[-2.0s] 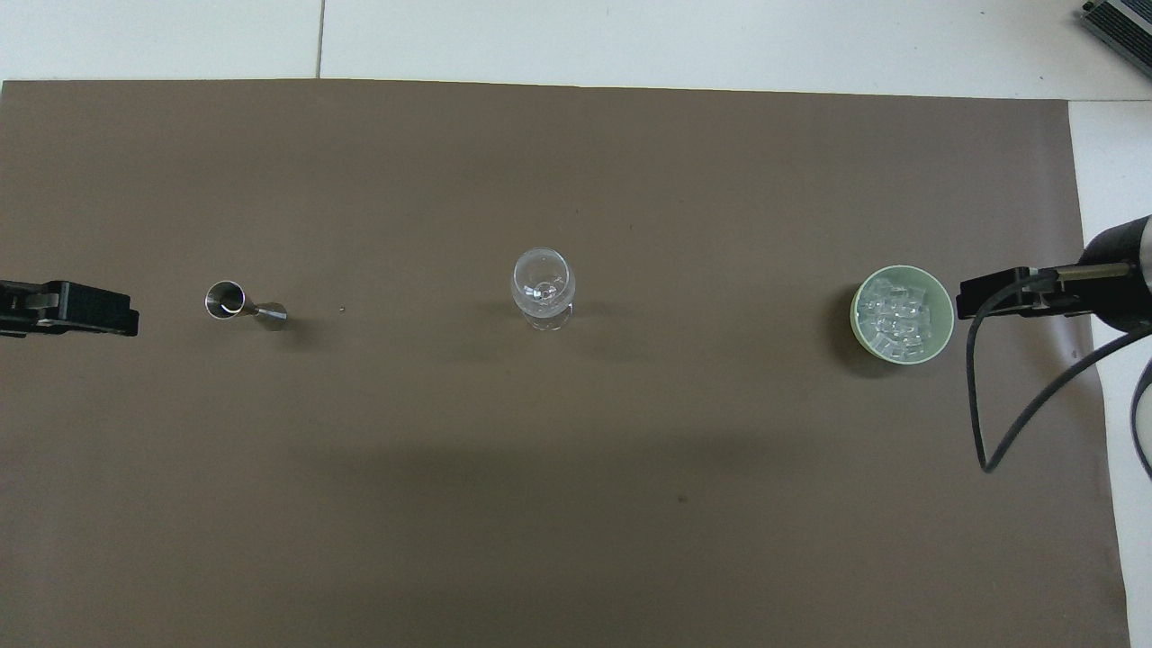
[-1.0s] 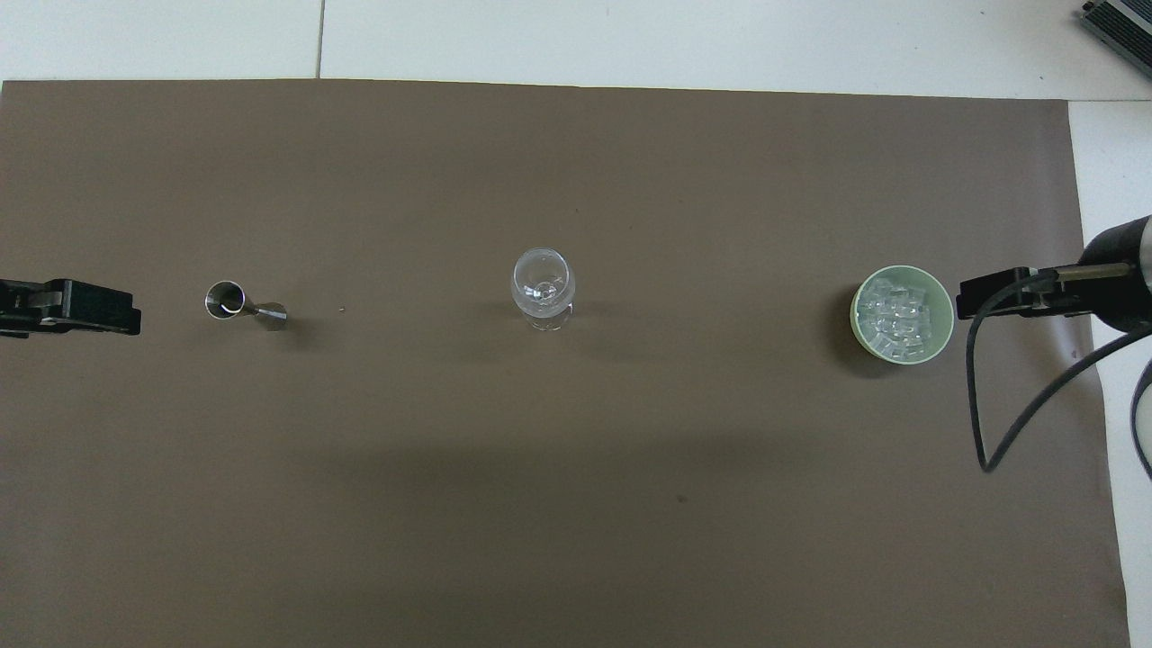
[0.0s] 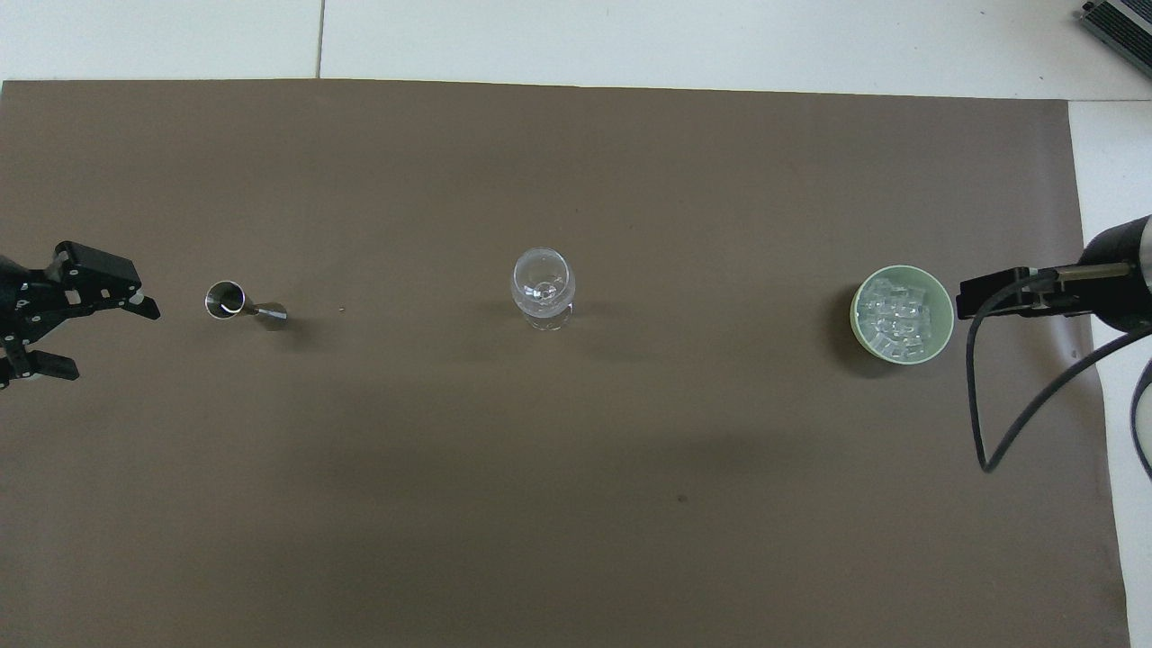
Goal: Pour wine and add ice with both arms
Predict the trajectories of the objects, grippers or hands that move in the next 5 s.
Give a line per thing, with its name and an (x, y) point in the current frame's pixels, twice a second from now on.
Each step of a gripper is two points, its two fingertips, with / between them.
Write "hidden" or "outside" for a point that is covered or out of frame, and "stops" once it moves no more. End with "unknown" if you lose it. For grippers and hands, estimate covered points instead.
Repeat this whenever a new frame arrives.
robot's left gripper: (149, 310)/(72, 364) (142, 317)/(90, 391) (138, 300)/(124, 382) (135, 289)/(155, 361) (150, 309)/(183, 369) (178, 319)/(218, 370) (217, 307)/(263, 352) (233, 302)/(282, 341) (234, 298)/(277, 327) (238, 295)/(276, 319) (245, 294)/(274, 312)

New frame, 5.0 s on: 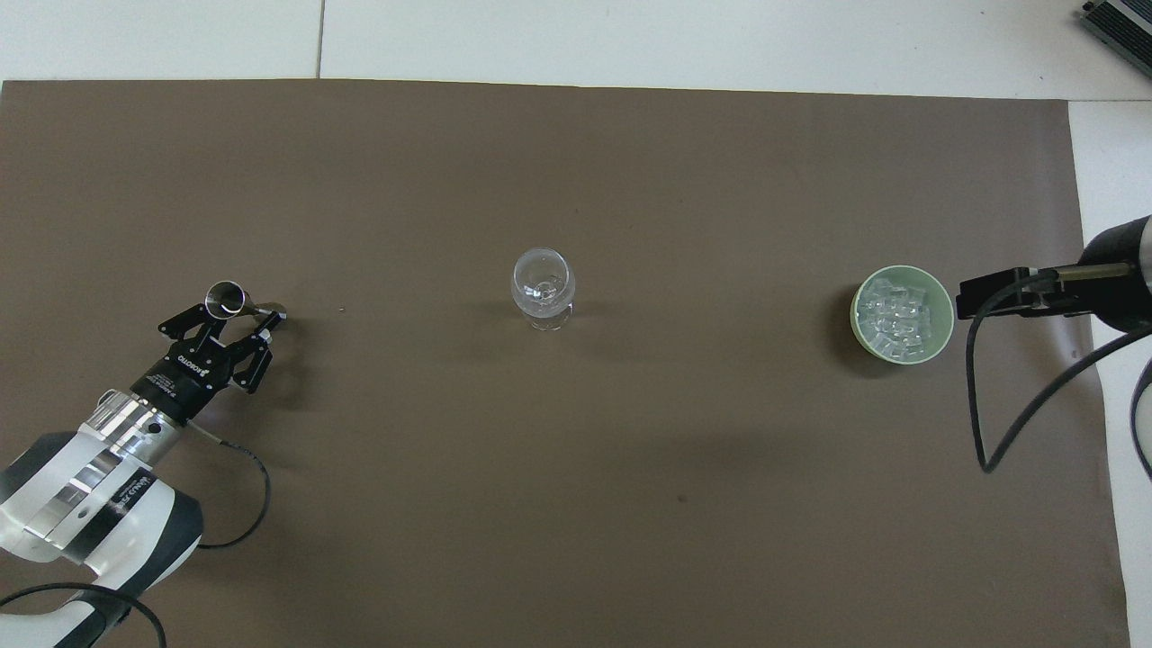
steel jigger: (243, 306) (243, 306) (244, 306) (247, 297) (253, 277) (302, 246) (348, 228) (417, 234) (457, 240) (476, 241) (492, 245)
robot's left gripper: (245, 293)/(275, 313) (246, 294)/(271, 310) (251, 297)/(263, 305) (249, 290)/(261, 297) (266, 256)/(278, 264) (306, 227)/(319, 235) (385, 222)/(398, 233) (438, 228)/(451, 239) (465, 233)/(479, 245) (478, 230)/(490, 243) (483, 229)/(494, 243)

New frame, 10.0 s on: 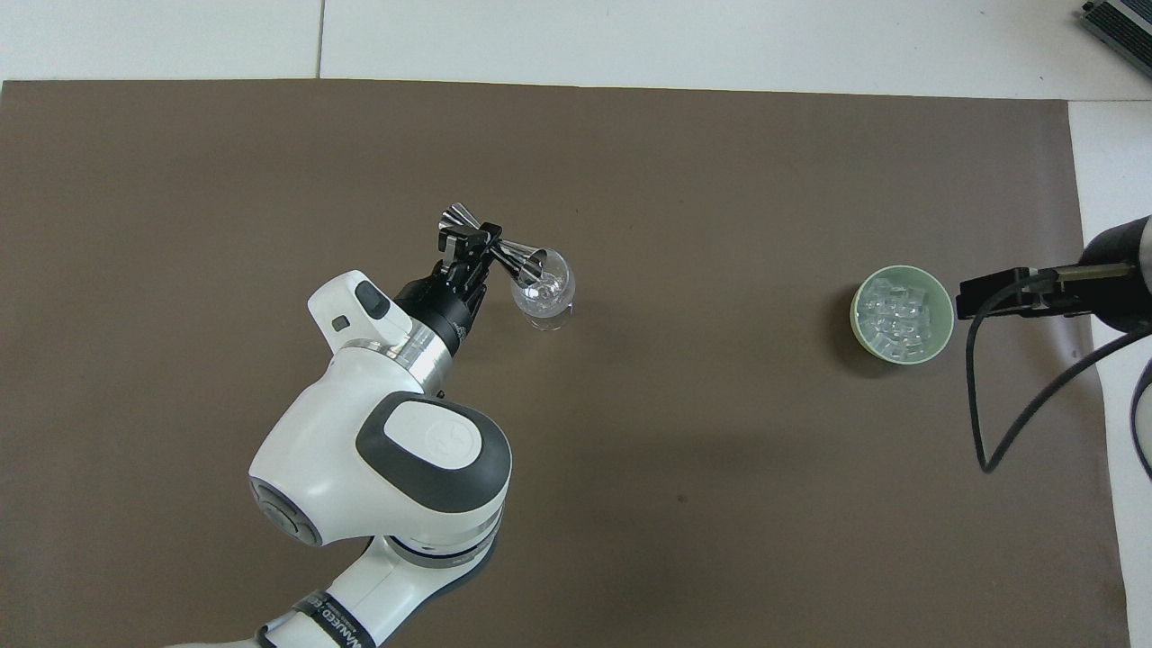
steel jigger: (495, 245) (497, 239) (498, 237) (493, 232) (491, 229) (490, 226) (488, 224) (488, 222) (493, 225) (492, 226) (469, 207)
robot's left gripper: (492, 224)/(492, 238) (495, 218)/(494, 232) (498, 217)/(495, 230) (493, 214)/(490, 226) (491, 208)/(487, 221) (490, 206)/(486, 219) (490, 205)/(485, 217) (490, 204)/(484, 215) (494, 206)/(488, 217) (487, 208)/(483, 221) (460, 187)/(463, 202)
robot's right gripper: (1069, 305)/(968, 307) (1069, 305)/(968, 307) (1069, 305)/(968, 307) (1069, 305)/(968, 307) (1069, 305)/(968, 307) (1069, 305)/(968, 307) (1069, 305)/(968, 307) (1069, 305)/(967, 307) (1066, 306)/(964, 309) (1055, 293)/(956, 295) (1037, 284)/(945, 284)

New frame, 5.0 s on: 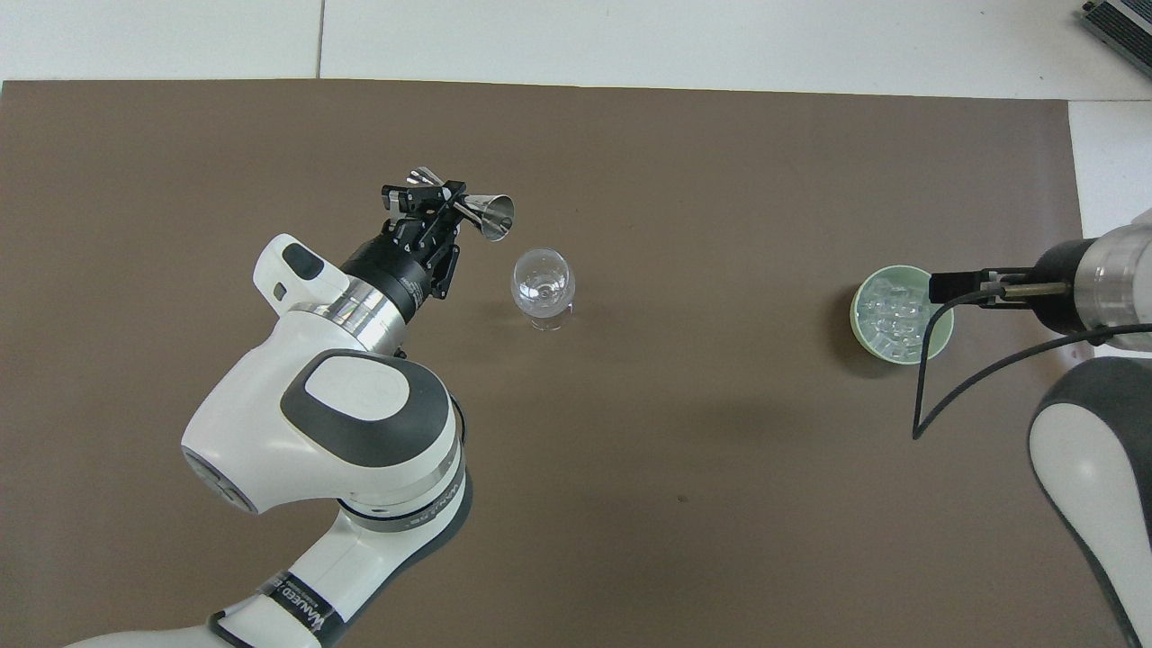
steel jigger: (466, 205) (412, 174) (367, 165) (320, 191) (259, 240) (238, 265) (236, 292) (246, 300) (251, 304) stops
robot's left gripper: (456, 183)/(461, 199) (396, 154)/(408, 169) (346, 155)/(362, 168) (298, 198)/(312, 210) (265, 238)/(278, 248) (226, 273)/(237, 283) (247, 287)/(256, 296) (258, 293)/(266, 302) (262, 295)/(271, 305) (261, 294)/(273, 307) (234, 280)/(269, 332)
robot's right gripper: (1035, 286)/(944, 286) (1000, 318)/(921, 311) (989, 333)/(928, 320) (960, 341)/(910, 324) (948, 345)/(903, 329) (933, 354)/(893, 338) (928, 356)/(890, 341) (925, 357)/(890, 342) (920, 354)/(891, 342) (906, 346)/(893, 339) (932, 331)/(918, 325)

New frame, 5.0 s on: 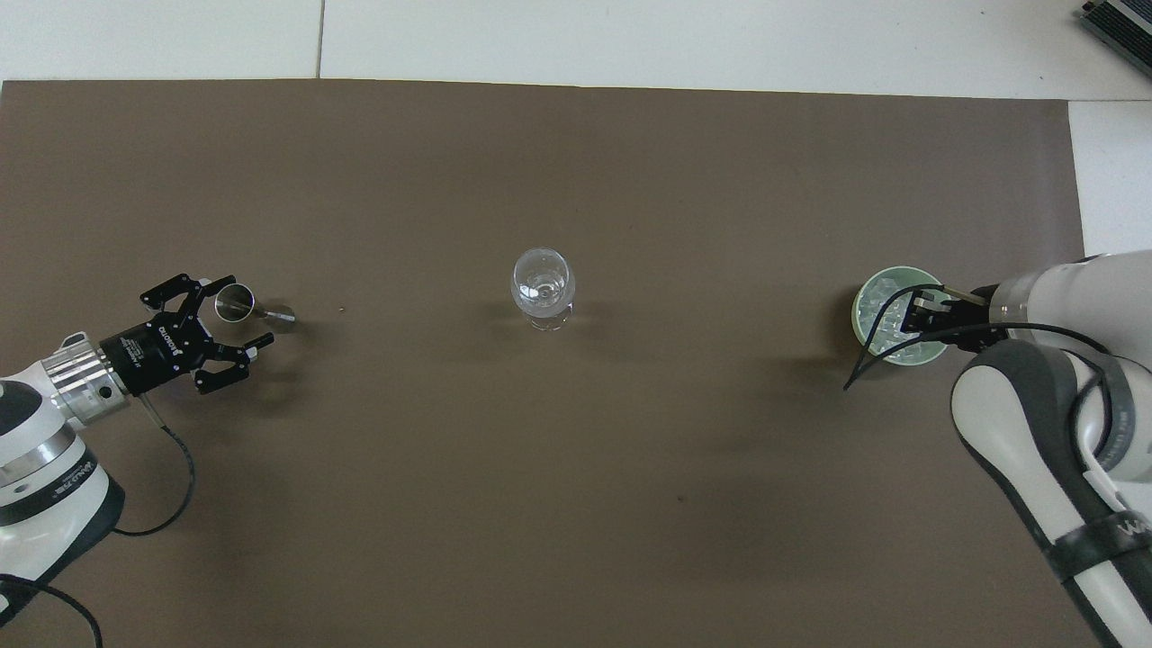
robot's left gripper: (236, 281)/(272, 330) (202, 277)/(227, 340) (150, 280)/(154, 350) (116, 286)/(96, 352) (83, 296)/(39, 355) (36, 303)/outside (35, 292)/outside (67, 293)/outside (87, 294)/outside (105, 298)/(1, 308) (110, 315)/(6, 323)
robot's right gripper: (930, 331)/(915, 324) (882, 331)/(865, 326) (702, 308)/(686, 302) (591, 290)/(576, 281) (580, 283)/(565, 275) (572, 293)/(556, 284) (573, 293)/(550, 281) (627, 315)/(589, 294) (846, 353)/(765, 335) (1014, 309)/(907, 302) (1073, 280)/(960, 278)

